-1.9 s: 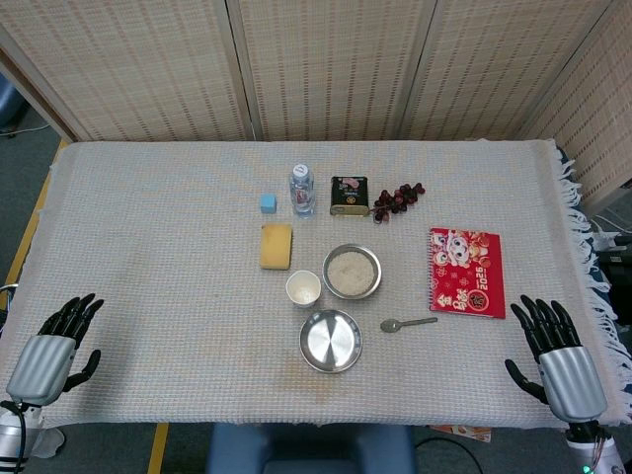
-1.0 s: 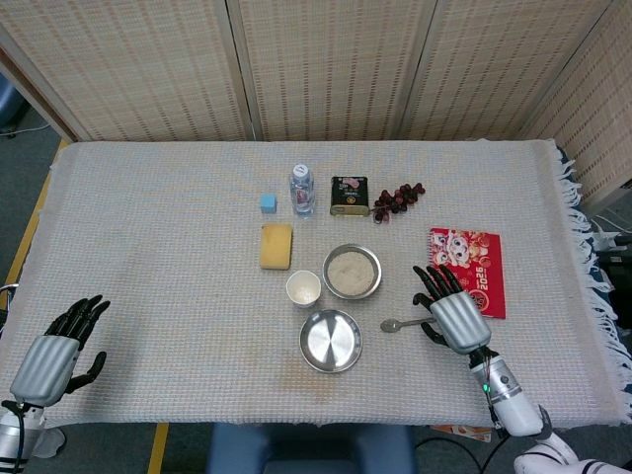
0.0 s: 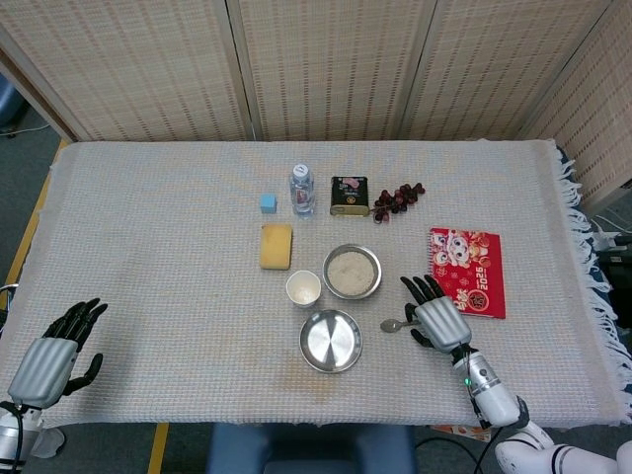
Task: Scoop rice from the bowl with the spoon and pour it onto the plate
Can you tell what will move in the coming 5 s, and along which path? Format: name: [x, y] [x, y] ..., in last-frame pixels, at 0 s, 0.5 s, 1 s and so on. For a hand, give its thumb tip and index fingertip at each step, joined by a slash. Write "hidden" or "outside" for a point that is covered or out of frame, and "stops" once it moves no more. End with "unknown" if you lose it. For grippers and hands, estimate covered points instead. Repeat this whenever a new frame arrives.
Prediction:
metal spoon: [407, 323] [407, 323] [407, 323] [407, 323] [407, 323] [405, 320] [406, 319] [412, 301] [403, 268] [372, 259] [364, 269]
right hand: [413, 330]/[410, 320] [410, 327]/[407, 318] [409, 326]/[407, 320] [409, 326]/[407, 320] [409, 325]/[407, 320] [407, 322]/[405, 317] [408, 322]/[406, 316] [415, 304]/[413, 297] [407, 271]/[404, 264] [374, 262]/[370, 255] [366, 272]/[362, 264]

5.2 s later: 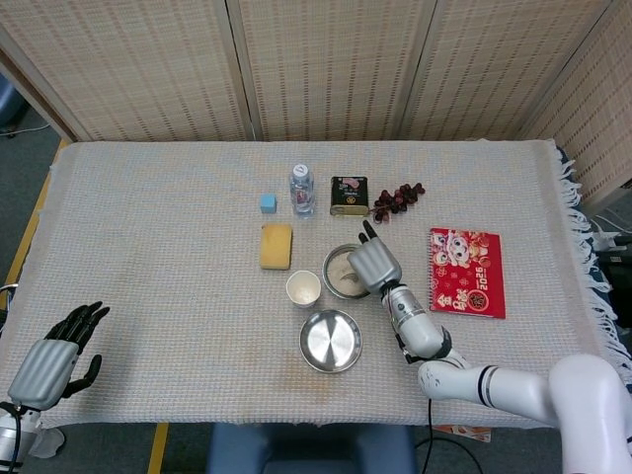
metal spoon: [360, 274] [361, 276] [367, 275] [361, 269] [336, 269] [320, 271] hidden hidden [341, 325] [341, 336] [331, 339]
right hand: [363, 276]/[359, 268] [367, 279]/[364, 273] [372, 278]/[370, 272] [366, 273]/[364, 265] [342, 273]/[339, 265] [322, 277]/[317, 269] [310, 284]/[302, 277] [309, 288]/[299, 280] [339, 319]/[336, 311] [345, 339]/[341, 332] [338, 346]/[327, 329]

